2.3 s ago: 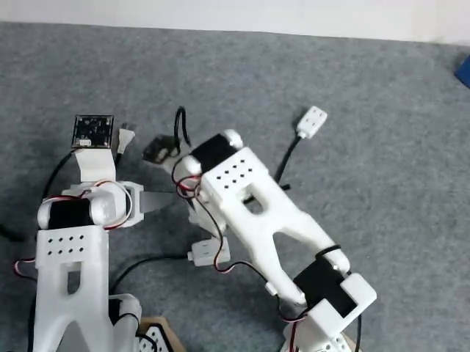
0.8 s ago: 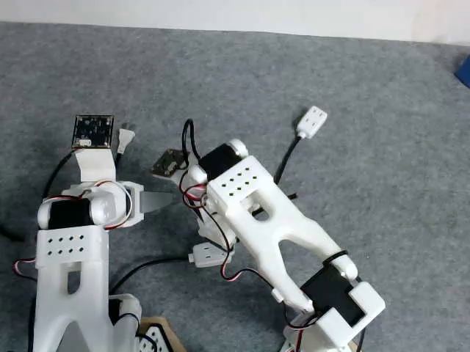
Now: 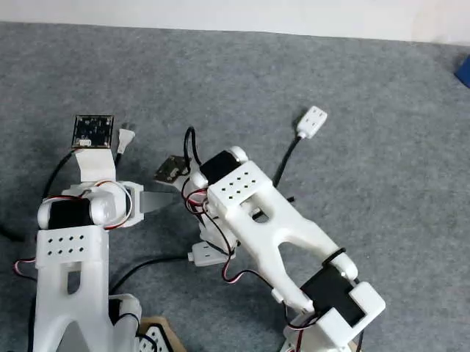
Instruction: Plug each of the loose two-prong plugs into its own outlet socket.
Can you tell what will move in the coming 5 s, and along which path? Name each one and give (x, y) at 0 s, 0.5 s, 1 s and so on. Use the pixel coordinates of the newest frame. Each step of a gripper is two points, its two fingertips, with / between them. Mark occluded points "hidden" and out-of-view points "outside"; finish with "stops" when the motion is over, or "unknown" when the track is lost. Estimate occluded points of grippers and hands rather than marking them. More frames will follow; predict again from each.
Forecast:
left gripper: (103, 204)/(174, 198) (103, 204)/(174, 198) (103, 204)/(174, 198) (103, 204)/(174, 198) (103, 204)/(174, 198) (103, 204)/(174, 198) (103, 204)/(174, 198) (106, 201)/(176, 197) (116, 201)/(182, 201) (132, 209)/(192, 218) (128, 207)/(178, 212)

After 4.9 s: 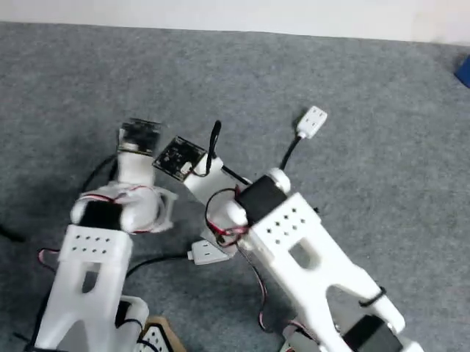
white outlet socket with black cord: (209, 251) (209, 251) (210, 251) (211, 252) (209, 254) (211, 256) (211, 249) (209, 238) hidden hidden hidden
left gripper: (131, 208)/(180, 214) (116, 204)/(169, 202) (115, 204)/(170, 201) (113, 202)/(181, 197) (113, 202)/(178, 197) (113, 202)/(176, 198) (113, 203)/(173, 199) (134, 216)/(192, 224) (187, 246)/(234, 282) (189, 247)/(223, 275) (190, 249)/(215, 270)
right gripper: (240, 236)/(228, 248) (236, 243)/(225, 254) (230, 236)/(219, 246) (233, 236)/(222, 246) (227, 243)/(216, 253) (228, 244)/(217, 254) (231, 225)/(209, 237) (259, 198)/(216, 211) (327, 213)/(288, 216) (328, 219)/(289, 224) (328, 219)/(289, 224)

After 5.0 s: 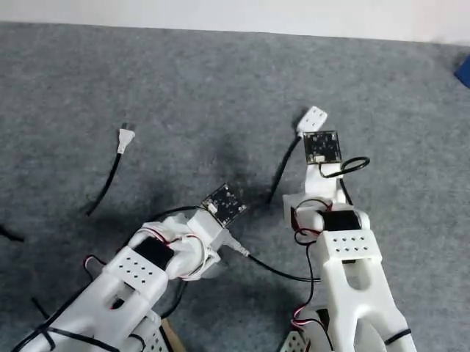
white angled plug with black cord: (228, 239) (198, 215) (83, 143) (11, 139) (10, 152) (5, 163) (8, 168) stops
left gripper: (190, 249)/(215, 270) (162, 227)/(182, 239) (65, 167)/(88, 170) outside outside outside (113, 115)/(138, 129) (206, 128)/(227, 143) (283, 145)/(301, 160) (288, 143)/(302, 158) (258, 138)/(273, 152)
right gripper: (328, 219)/(289, 224) (328, 219)/(289, 224) (328, 219)/(289, 224) (328, 219)/(289, 224) (328, 219)/(289, 224) (336, 218)/(300, 221) (368, 215)/(336, 212) (404, 222)/(373, 210) (376, 244)/(344, 238) stops

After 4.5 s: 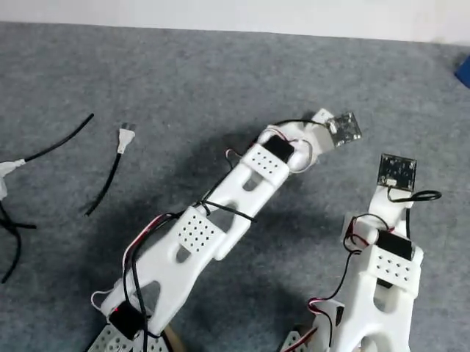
white outlet socket with black cord: (317, 124) (315, 125) hidden hidden (321, 125) (321, 125) hidden (280, 150) (277, 153) hidden hidden
left gripper: (288, 143)/(302, 158) (258, 138)/(273, 152) (266, 137)/(283, 153) (288, 138)/(306, 155) (284, 136)/(297, 150) (285, 139)/(297, 152) (279, 148)/(290, 160) (258, 155)/(268, 167) (241, 144)/(254, 158) (240, 141)/(255, 155) (252, 148)/(267, 165)
right gripper: (376, 244)/(344, 238) (375, 244)/(343, 238) (373, 245)/(340, 239) (369, 246)/(337, 241) (369, 246)/(337, 241) (369, 246)/(337, 241) (368, 247)/(336, 241) (366, 247)/(333, 242) stops

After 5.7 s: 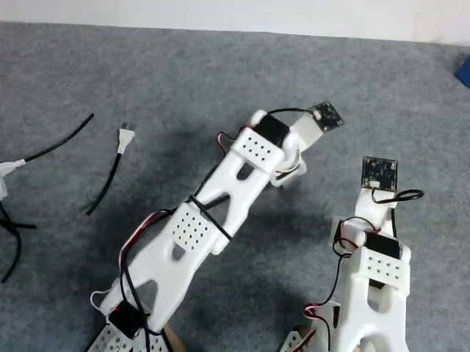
white outlet socket with black cord: hidden hidden (301, 165) (260, 158) (221, 203) (215, 219) (217, 225) (219, 229) stops
left gripper: (268, 158)/(283, 178) (274, 160)/(286, 177) (279, 162)/(288, 176) (241, 153)/(248, 168) (198, 196)/(202, 211) (160, 186)/(169, 203) (123, 159)/(140, 178) (96, 138)/(117, 158) (106, 140)/(122, 156) (116, 142)/(128, 153) (183, 148)/(192, 158)
right gripper: (363, 246)/(330, 242) (363, 246)/(330, 242) (363, 246)/(330, 242) (362, 246)/(330, 242) (340, 246)/(308, 250) (313, 228)/(284, 235) (285, 207)/(261, 214) (265, 189)/(245, 196) (274, 189)/(254, 195) (283, 188)/(264, 194) (320, 203)/(300, 206)

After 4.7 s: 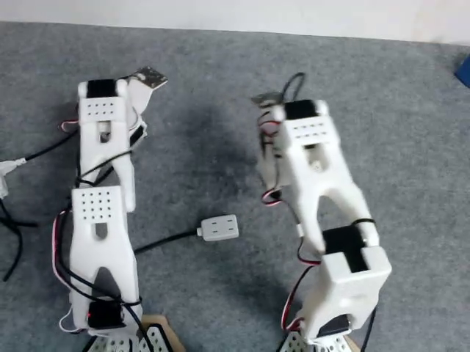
white outlet socket with black cord: (219, 229) (219, 229) (219, 229) (219, 229) (219, 229) (219, 229) (219, 229) (219, 229) (219, 229) (219, 225) (220, 213)
white straight plug with black cord: hidden hidden hidden hidden (301, 249) (299, 250) (298, 250) (299, 250) (297, 259) (298, 268) hidden
left gripper: (120, 143)/(130, 153) (224, 151)/(233, 162) (291, 195)/(297, 208) (267, 190)/(276, 206) (204, 158)/(220, 177) (147, 160)/(168, 184) (90, 162)/(116, 191) (68, 163)/(95, 194) (68, 163)/(95, 194) (74, 161)/(100, 192) (100, 154)/(122, 181)
right gripper: (286, 188)/(267, 194) (343, 214)/(322, 214) (371, 242)/(348, 237) (353, 252)/(330, 251) (327, 250)/(307, 256) (315, 247)/(301, 260) (302, 245)/(295, 265) (303, 244)/(297, 268) (301, 255)/(296, 276) (294, 253)/(289, 268) (267, 216)/(256, 227)

